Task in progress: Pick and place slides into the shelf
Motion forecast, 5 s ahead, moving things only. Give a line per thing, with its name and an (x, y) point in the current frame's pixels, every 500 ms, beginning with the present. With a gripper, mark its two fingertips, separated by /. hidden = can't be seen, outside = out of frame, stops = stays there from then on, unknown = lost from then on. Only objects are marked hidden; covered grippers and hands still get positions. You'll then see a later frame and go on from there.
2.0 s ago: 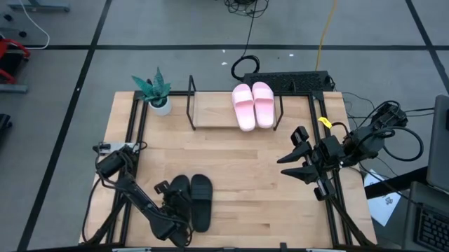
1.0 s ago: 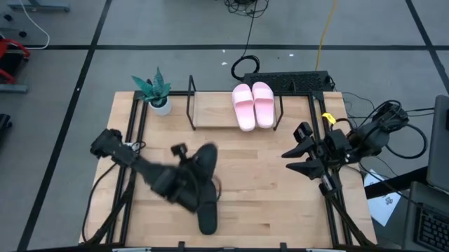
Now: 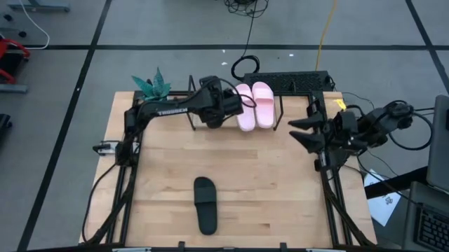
black slide sandal: (214, 104) (211, 106) (207, 107) (205, 108) stops
robot's left gripper: (212, 89)/(212, 89) (209, 94)/(209, 94) (208, 92)/(208, 92) (206, 96)/(206, 96) (204, 98)/(204, 98) (203, 97)/(203, 97) (203, 98)/(203, 99) (202, 97)/(203, 100) (203, 97)/(204, 102) (201, 97)/(202, 103) (200, 98)/(202, 105)
robot's right gripper: (290, 132)/(289, 124) (301, 120)/(301, 112) (311, 113)/(310, 105) (309, 104)/(310, 96) stops

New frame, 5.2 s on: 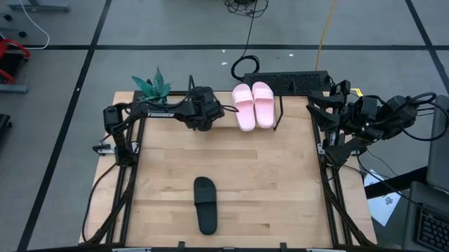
black slide sandal: (206, 205) (206, 205) (206, 205) (206, 205) (206, 205) (206, 205) (206, 203) (211, 188) (221, 153) (224, 116) (223, 108)
robot's left gripper: (200, 98)/(202, 105) (200, 102)/(203, 109) (214, 142)/(216, 151) (211, 194)/(213, 204) (206, 200)/(208, 209) (205, 195)/(207, 203) (201, 187)/(204, 194) (201, 178)/(201, 178) (216, 131)/(216, 131) (226, 104)/(226, 104) (225, 88)/(225, 88)
robot's right gripper: (307, 105)/(308, 97) (307, 105)/(309, 97) (306, 106)/(307, 99) (296, 114)/(296, 107) (289, 119)/(289, 112) (288, 120)/(289, 113) (288, 121)/(288, 114) (287, 121)/(288, 114) (293, 116)/(293, 109) (317, 92)/(319, 85) (325, 75)/(329, 70)

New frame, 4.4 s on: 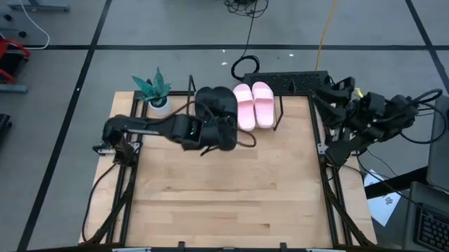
black slide sandal: (224, 118) (223, 110) (222, 102) (222, 102) (222, 104) (222, 106) stops
robot's left gripper: (223, 105)/(223, 105) (228, 89)/(228, 89) (221, 89)/(221, 89) (223, 92)/(223, 92) (220, 92)/(220, 92) (221, 96)/(221, 96) (221, 98)/(221, 98) stops
robot's right gripper: (312, 98)/(313, 91) (324, 76)/(328, 71) (326, 75)/(329, 69) (321, 79)/(325, 73) (320, 79)/(324, 73) stops

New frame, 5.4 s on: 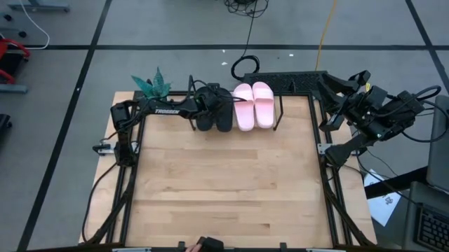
robot's left gripper: (222, 94)/(222, 101) (222, 94)/(222, 101) (224, 94)/(225, 101) (221, 94)/(222, 101) (220, 94)/(221, 101) (220, 94)/(221, 103) (221, 93)/(222, 105) (224, 96)/(225, 107) (214, 118)/(218, 131) (179, 131)/(182, 146) (145, 114)/(145, 125)
robot's right gripper: (318, 81)/(322, 75) (316, 81)/(321, 75) (316, 81)/(320, 75) (313, 83)/(317, 77) (312, 83)/(317, 77) (309, 86)/(313, 80) (309, 86)/(313, 80) (309, 86)/(313, 80) (309, 86)/(313, 80) (312, 92)/(316, 87) (323, 95)/(327, 90)

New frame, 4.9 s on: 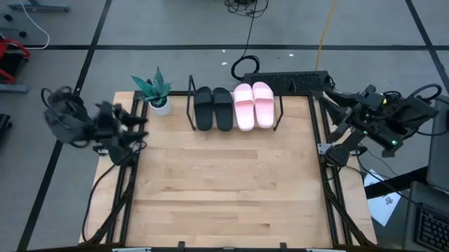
robot's left gripper: (151, 120)/(151, 132) (129, 97)/(129, 105) (147, 117)/(150, 125) (163, 132)/(164, 140) (167, 131)/(170, 139) (166, 121)/(170, 128) (168, 117)/(172, 123) (173, 115)/(177, 121) (172, 116)/(176, 122) (171, 121)/(173, 128) (170, 126)/(171, 133)
robot's right gripper: (320, 97)/(325, 92) (326, 92)/(330, 88) (316, 108)/(318, 104) (313, 116)/(314, 111) (311, 116)/(313, 112) (319, 107)/(321, 103) (305, 125)/(307, 121) (306, 124)/(308, 120) (306, 126)/(307, 123) (307, 165)/(305, 159) (266, 155)/(266, 149)

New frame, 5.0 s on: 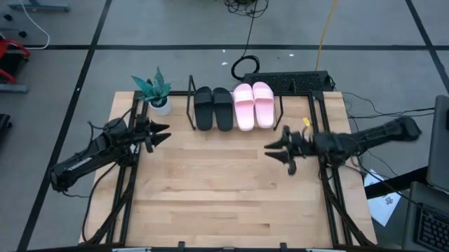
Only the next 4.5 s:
robot's left gripper: (170, 126)/(171, 133) (160, 122)/(164, 129) (166, 121)/(169, 128) (171, 123)/(174, 131) stops
robot's right gripper: (266, 155)/(266, 149) (273, 148)/(271, 143) (285, 149)/(283, 144) (281, 151)/(280, 146) (278, 148)/(278, 143) stops

